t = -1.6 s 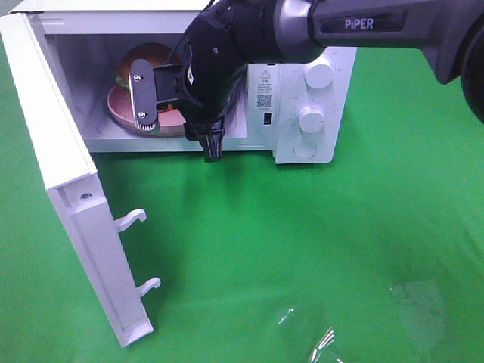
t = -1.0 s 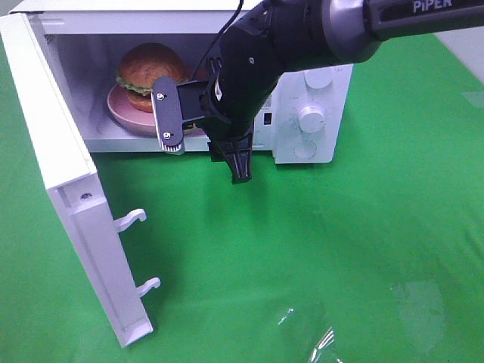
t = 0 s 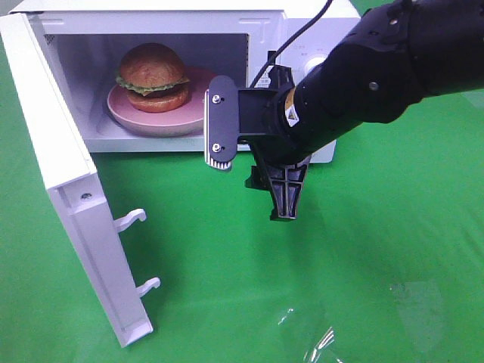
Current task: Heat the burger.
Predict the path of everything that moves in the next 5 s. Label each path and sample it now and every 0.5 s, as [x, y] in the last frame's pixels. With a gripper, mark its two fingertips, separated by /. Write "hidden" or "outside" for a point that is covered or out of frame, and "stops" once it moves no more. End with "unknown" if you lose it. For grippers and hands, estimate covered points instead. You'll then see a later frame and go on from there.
right gripper: [253, 183]/[259, 101] [291, 197]/[302, 143] [330, 210]/[345, 185] [404, 220]/[422, 182] [446, 225]/[467, 183] outside outside outside outside outside outside

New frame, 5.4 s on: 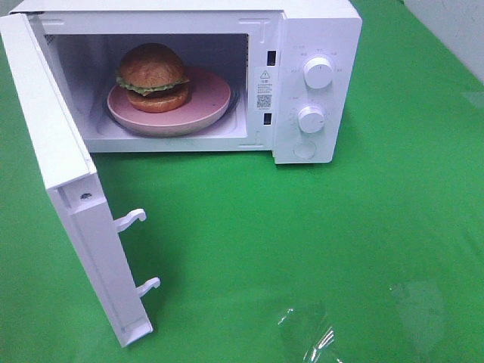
white microwave door: [68, 165] [68, 165] [68, 165] [68, 165] [68, 165] [68, 165] [68, 165] [76, 162] [115, 144] [148, 114] [154, 98]
left gripper: outside outside outside outside outside outside outside outside [83, 154]/[72, 127] [134, 142]/[120, 116] [180, 125]/[163, 101]

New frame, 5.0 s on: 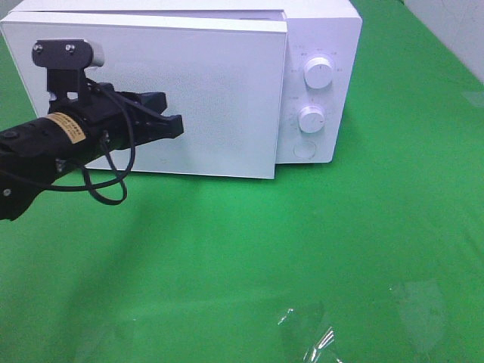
left gripper: [180, 125]/[163, 101] [233, 115]/[214, 94] [270, 105]/[249, 86] [274, 102]/[250, 87] [275, 161]/[271, 136] [223, 181]/[190, 160] [158, 188]/[82, 175] outside outside outside outside

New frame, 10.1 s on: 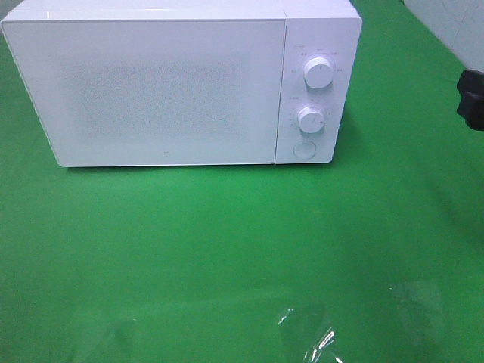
right gripper: [464, 74]/[482, 82] [433, 96]/[473, 108] [395, 121]/[444, 133] [354, 130]/[405, 139] [325, 128]/[376, 134] [302, 126]/[351, 129] [288, 119]/[337, 123] [287, 118]/[333, 121] [289, 117]/[330, 120] [290, 117]/[328, 119] [295, 115]/[325, 122]

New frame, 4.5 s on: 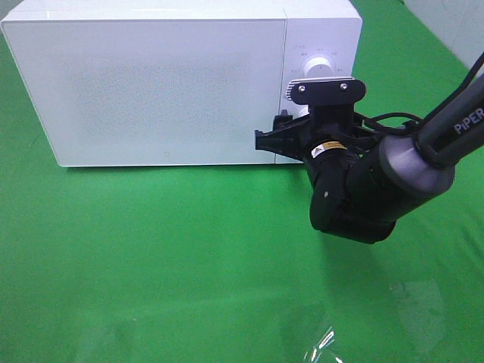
right gripper: [290, 117]/[328, 119] [295, 115]/[325, 122] [300, 113]/[322, 125] [307, 110]/[315, 129] [312, 108]/[310, 131] [312, 108]/[309, 131] [311, 108]/[309, 131] [282, 107]/[280, 137] [284, 106]/[289, 141] [293, 105]/[304, 144] [275, 137]/[282, 146]

